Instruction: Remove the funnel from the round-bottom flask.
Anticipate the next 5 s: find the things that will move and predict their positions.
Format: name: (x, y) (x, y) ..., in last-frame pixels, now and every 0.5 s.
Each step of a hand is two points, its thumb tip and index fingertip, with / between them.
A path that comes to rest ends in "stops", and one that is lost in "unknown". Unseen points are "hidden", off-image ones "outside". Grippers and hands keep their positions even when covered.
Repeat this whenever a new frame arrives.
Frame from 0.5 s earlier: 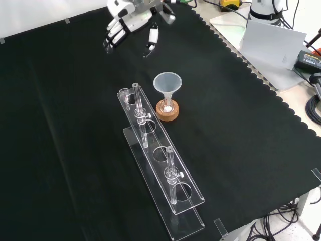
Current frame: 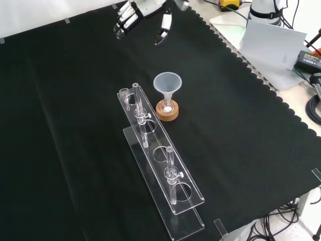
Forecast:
white five-fingered robot hand: (155, 45)/(119, 39) (170, 53)/(130, 51) (185, 62)/(141, 63) (200, 71)/(152, 75) (203, 77)/(158, 83) (203, 83)/(160, 90) (200, 84)/(158, 93) (197, 86)/(155, 95) (194, 88)/(152, 97) (191, 88)/(150, 96) (188, 87)/(149, 96)

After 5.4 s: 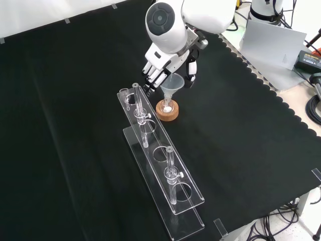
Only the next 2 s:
translucent plastic funnel: (171, 86) (170, 83) (172, 76) (173, 71) (174, 68)
white five-fingered robot hand: (187, 87)/(149, 96) (183, 86)/(152, 92) (183, 82)/(154, 85) (184, 77)/(155, 80) (185, 74)/(156, 76)

